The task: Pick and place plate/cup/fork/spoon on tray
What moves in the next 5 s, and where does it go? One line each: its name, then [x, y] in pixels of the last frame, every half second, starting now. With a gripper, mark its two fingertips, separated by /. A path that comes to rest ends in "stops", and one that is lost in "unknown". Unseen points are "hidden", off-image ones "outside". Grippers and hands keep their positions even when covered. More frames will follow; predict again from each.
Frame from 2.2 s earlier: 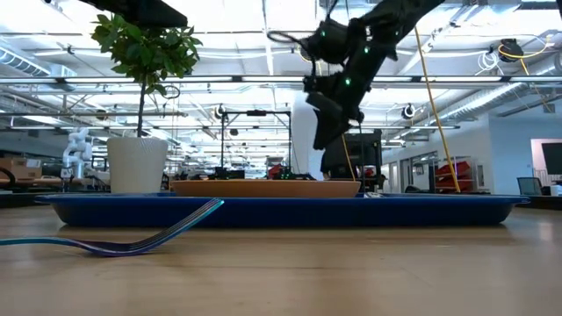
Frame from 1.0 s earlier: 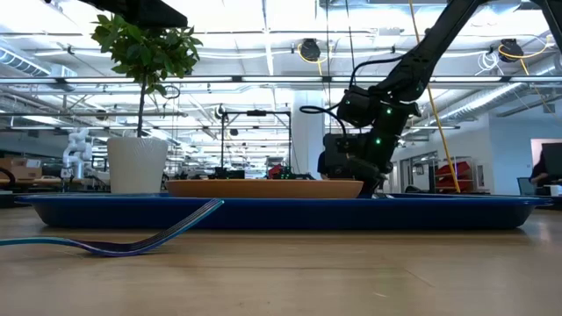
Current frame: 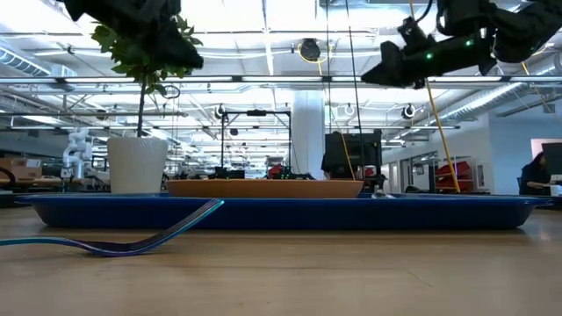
robot's left gripper: [202, 69]/[203, 65] [159, 2]/outside outside outside outside outside outside outside outside outside [91, 43]/[90, 43]
robot's right gripper: [362, 80]/[366, 82] [367, 64]/[371, 66] [368, 63]/[372, 66] [362, 56]/[365, 61] stops

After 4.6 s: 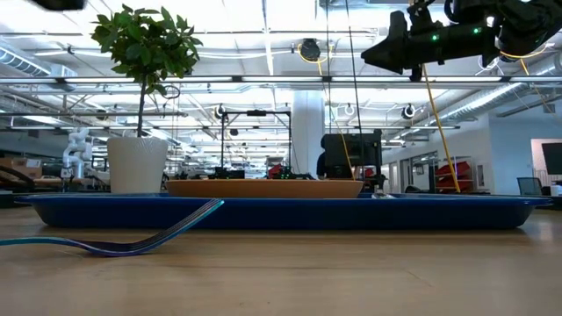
orange textured cup: hidden [98, 72] [176, 109] [180, 135] [182, 151] [179, 156] [176, 164] [179, 165] [181, 167] stops
robot's left gripper: outside [113, 51]/[113, 51] [166, 90]/[166, 90] [172, 114]/[172, 114] [176, 127]/[176, 127] [178, 133]/[178, 133] [179, 140]/[179, 140] stops

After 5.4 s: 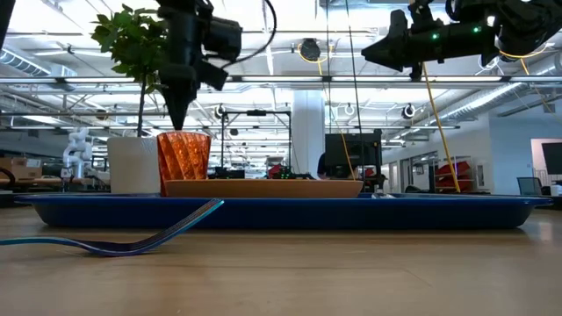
robot's left gripper: [178, 130]/[177, 130] [195, 71]/[195, 70] [141, 15]/[137, 9] outside outside outside outside outside outside outside outside
robot's right gripper: [362, 56]/[365, 60] [359, 62]/[363, 66] [356, 58]/[358, 63] [353, 43]/[354, 49] [352, 46]/[353, 52] [353, 41]/[354, 47] [353, 72]/[353, 79] [361, 50]/[358, 60] [367, 39]/[365, 51] [371, 39]/[369, 52] [360, 20]/[358, 31]

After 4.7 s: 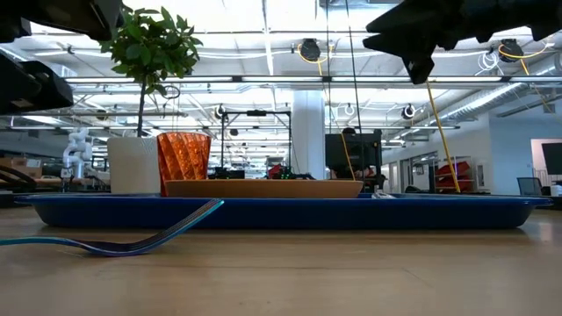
iridescent fork: [92, 241] [94, 241] [95, 242] [97, 242] [100, 243] [103, 244] [121, 245] [148, 245] [175, 246] [208, 244] [224, 242]
robot's left gripper: outside outside [20, 212]/[5, 213] [17, 231]/outside [4, 233]/outside outside [26, 252]/[5, 256] [122, 279]/[112, 285] [217, 247]/[217, 247] [277, 218]/[277, 218] [359, 159]/[359, 159]
robot's right gripper: [366, 33]/[363, 46] [356, 19]/[355, 29] [354, 24]/[353, 34] [354, 24]/[353, 34] [354, 24]/[353, 34] [354, 24]/[353, 34] [354, 24]/[353, 34] [354, 24]/[353, 34] [354, 24]/[353, 34] [355, 36]/[354, 46] [351, 60]/[351, 70]

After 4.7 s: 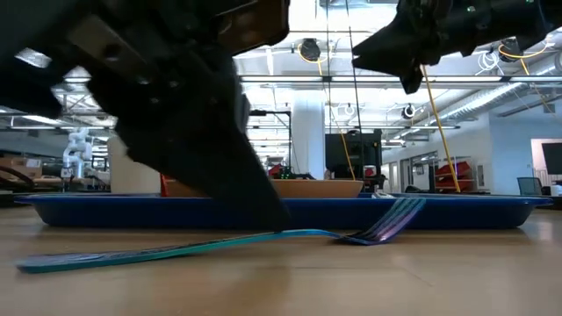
robot's left gripper: [292, 213]/[292, 213] [371, 68]/[371, 68] outside [323, 8]/[323, 8] outside outside outside outside outside outside outside
robot's right gripper: [353, 54]/[353, 64] [351, 60]/[351, 70] [343, 104]/[345, 113] [347, 97]/[348, 107] [343, 92]/[344, 101] [341, 119]/[344, 129] [335, 142]/[339, 151] [323, 118]/[327, 128] [319, 114]/[322, 124] [315, 100]/[318, 110] [316, 98]/[319, 108]

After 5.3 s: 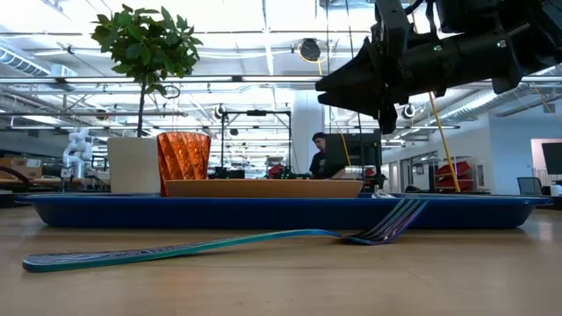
robot's right gripper: [315, 91]/[318, 102] [318, 65]/[318, 76] [317, 58]/[317, 70] [286, 79]/[288, 90] [280, 87]/[282, 97] [279, 88]/[282, 98] [279, 88]/[282, 98] [279, 88]/[282, 98] [279, 86]/[281, 96] [278, 85]/[281, 95] [284, 125]/[287, 131]

